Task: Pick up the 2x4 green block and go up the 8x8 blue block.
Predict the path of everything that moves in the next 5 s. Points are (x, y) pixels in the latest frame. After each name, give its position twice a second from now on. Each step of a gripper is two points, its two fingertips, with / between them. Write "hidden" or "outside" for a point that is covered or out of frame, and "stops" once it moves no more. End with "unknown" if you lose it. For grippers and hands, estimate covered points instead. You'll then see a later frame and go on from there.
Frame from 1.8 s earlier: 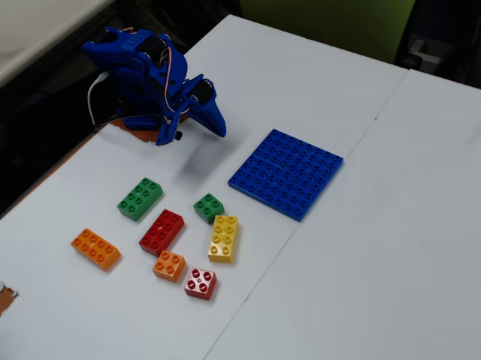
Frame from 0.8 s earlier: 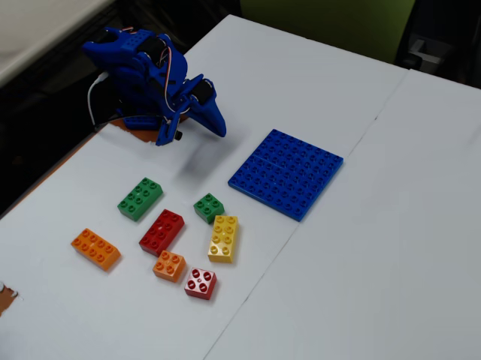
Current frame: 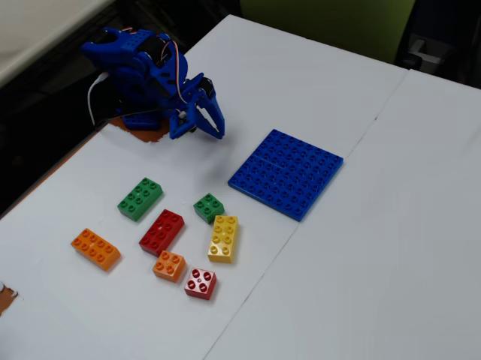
green 2x4 block: (140, 199) (140, 199) (140, 199) (140, 199) (140, 199) (140, 199) (140, 199) (139, 199) (138, 198) (136, 197) (148, 191)
gripper: (220, 141)/(220, 141) (217, 137)/(220, 134) (202, 142)/(206, 139) (178, 149)/(184, 146) (159, 163)/(164, 162) (137, 175)/(157, 178) (130, 176)/(162, 185) (125, 181)/(154, 191) (126, 189)/(155, 199) (127, 192)/(145, 198) (127, 198)/(142, 202)

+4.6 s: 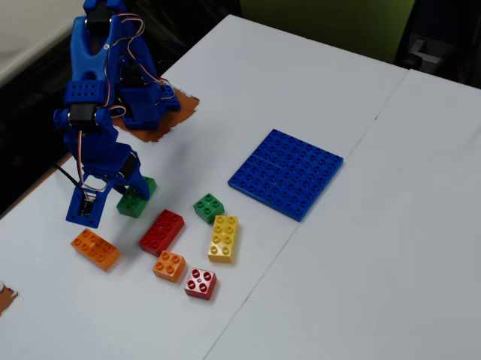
green 2x4 block: (136, 196) (151, 189) (167, 182) (206, 152) (247, 125) (264, 136) (274, 147) (282, 153) (283, 140) (284, 133) (285, 132)
gripper: (126, 194)/(144, 200) (127, 197)/(141, 201) (153, 192)/(171, 189) (207, 167)/(223, 158) (241, 128)/(254, 116) (262, 154)/(274, 143) (279, 171)/(290, 159) (280, 164)/(291, 151) (278, 151)/(289, 139) (283, 146)/(294, 133) (282, 146)/(294, 133)

